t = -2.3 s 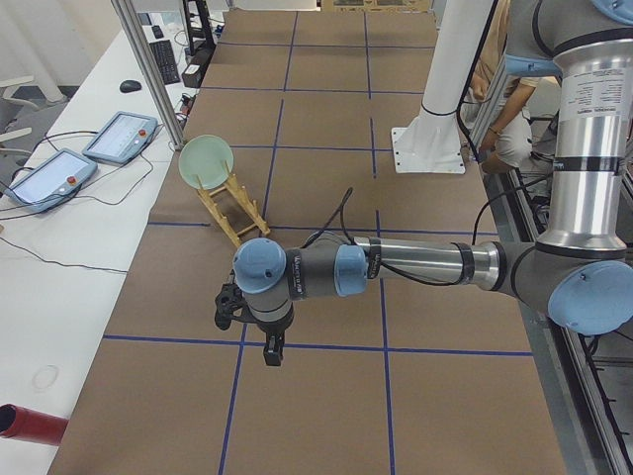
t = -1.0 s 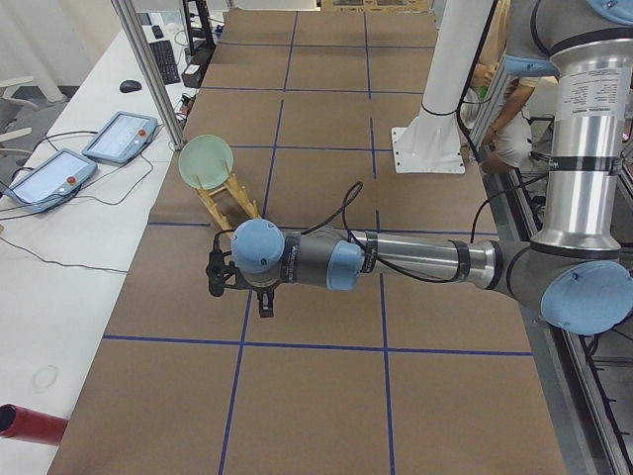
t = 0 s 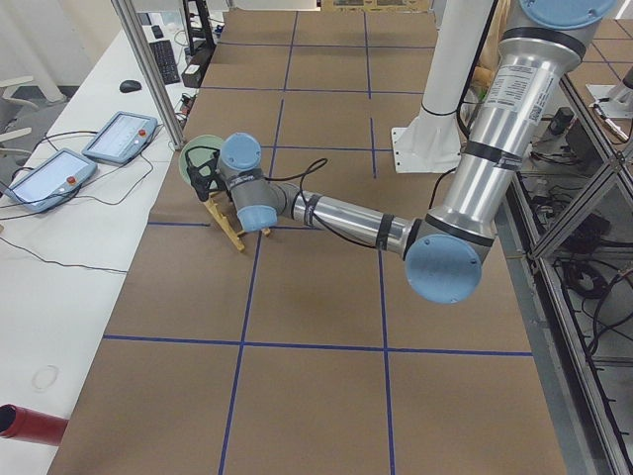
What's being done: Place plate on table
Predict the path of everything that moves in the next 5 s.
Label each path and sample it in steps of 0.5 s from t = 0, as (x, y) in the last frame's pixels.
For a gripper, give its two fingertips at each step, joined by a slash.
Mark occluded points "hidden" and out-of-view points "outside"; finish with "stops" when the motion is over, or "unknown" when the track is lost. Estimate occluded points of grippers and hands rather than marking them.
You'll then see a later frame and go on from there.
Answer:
pale green plate: (206, 162) (206, 162) (206, 162) (206, 162) (206, 162) (209, 143) (212, 123) (252, 140) (293, 157) (324, 172) (330, 180)
robot's left gripper: (230, 202)/(218, 174) (218, 158)/(204, 133) (209, 150)/(195, 126) (204, 150)/(193, 131) (201, 147)/(193, 131) (195, 135)/(195, 134) (202, 95)/(202, 94) (250, 110)/(250, 110) (295, 144)/(295, 144) (314, 161)/(314, 161) (313, 167)/(312, 166)

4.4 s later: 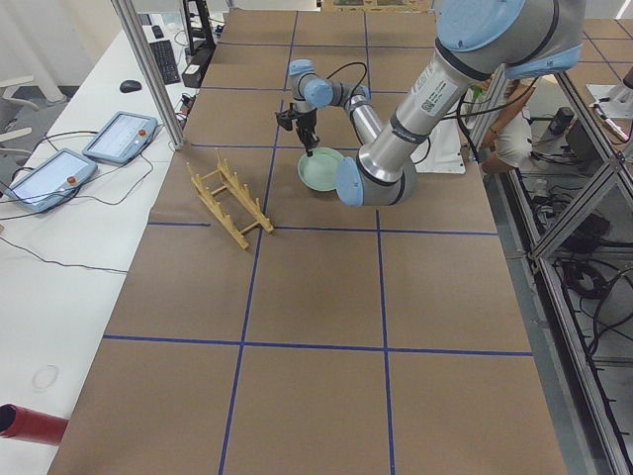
pale green plate: (322, 169) (328, 178) stops
robot's left gripper: (310, 158)/(310, 158) (316, 165)/(315, 165) (301, 163)/(298, 156) (242, 171)/(245, 157) (219, 272)/(230, 244) (289, 351)/(295, 313) (294, 343)/(299, 306) (298, 349)/(301, 312) (291, 347)/(296, 310) stops

